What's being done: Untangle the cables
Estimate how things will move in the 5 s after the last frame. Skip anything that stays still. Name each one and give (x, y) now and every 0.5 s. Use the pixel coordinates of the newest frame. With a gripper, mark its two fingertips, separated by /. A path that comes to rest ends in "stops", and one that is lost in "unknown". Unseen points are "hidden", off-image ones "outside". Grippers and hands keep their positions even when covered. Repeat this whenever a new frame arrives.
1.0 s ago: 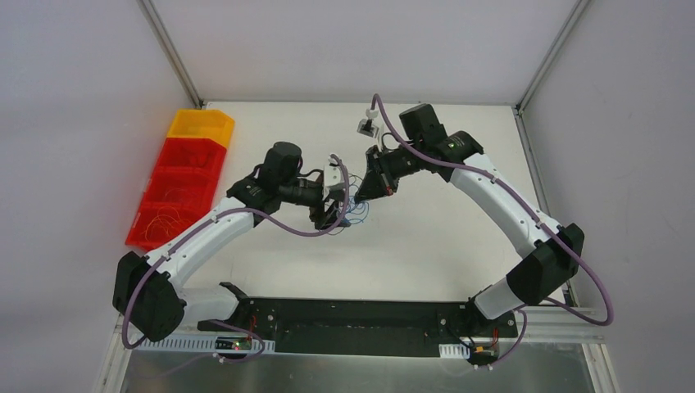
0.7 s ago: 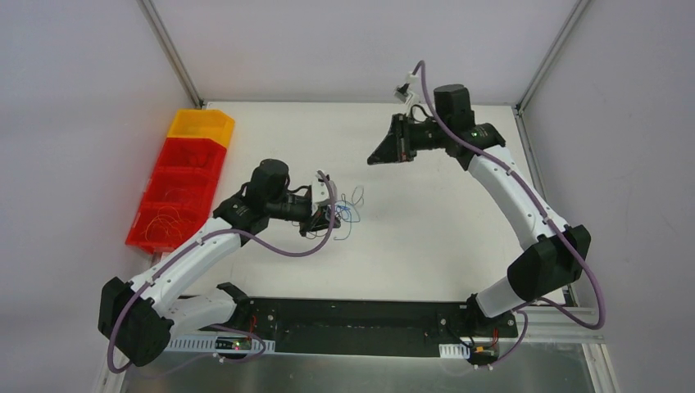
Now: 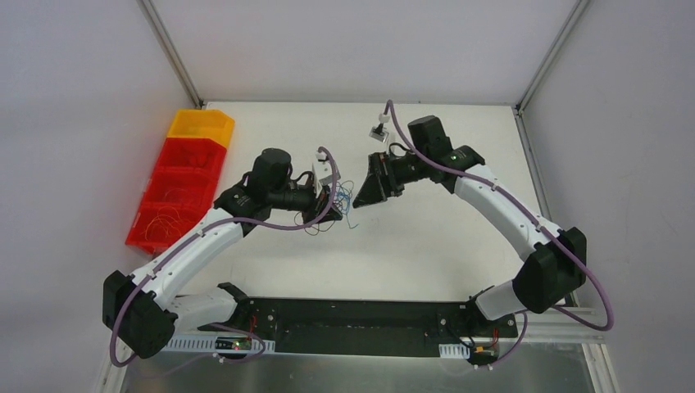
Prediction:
thin black cable: (323, 216) (326, 211) (329, 202) (298, 181) (225, 125) (192, 120) (172, 129) (174, 141) (184, 147) stops
thin blue cable: (344, 200) (345, 195) (346, 187) (396, 171) (428, 178) (426, 180) (425, 181) (425, 184) (424, 188) (417, 189) (393, 185)
robot's left gripper: (343, 215)/(343, 216) (350, 207)/(350, 207) (343, 204)/(344, 205) (305, 174)/(305, 174) (247, 110)/(248, 110) (195, 89)/(196, 89) (179, 113)/(180, 112) (172, 125)/(173, 124) (186, 139)/(187, 138) (181, 145)/(195, 133) (173, 118)/(193, 107)
robot's right gripper: (354, 203)/(365, 199) (346, 215)/(354, 203) (356, 193)/(356, 193) (417, 176)/(417, 176) (442, 189)/(442, 189) (435, 190)/(435, 190) (434, 191)/(434, 191) (435, 195)/(435, 195) (433, 199)/(433, 199) (430, 200)/(430, 200) (413, 204)/(413, 204)

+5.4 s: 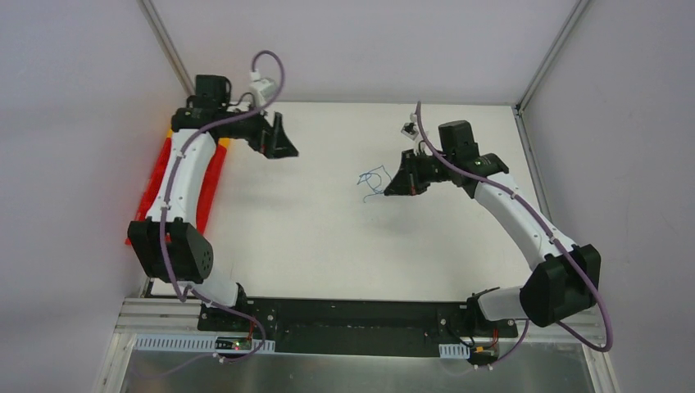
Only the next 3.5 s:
thin blue cable: (374, 181) (351, 181) (353, 182) (269, 114) (214, 111) (206, 118) (201, 128) (198, 129)
robot's left gripper: (282, 138)/(298, 150) (340, 178)/(344, 201) (348, 189)/(348, 189) (266, 113)/(267, 113) (207, 112)/(208, 112) (194, 113)/(199, 116) (176, 95)/(205, 112) (263, 123)/(292, 137)
robot's right gripper: (385, 192)/(385, 192) (361, 194)/(361, 194) (357, 196)/(357, 196) (372, 175)/(391, 168) (375, 174)/(396, 168) (376, 176)/(397, 171) (381, 172)/(403, 168) (421, 166)/(448, 170)

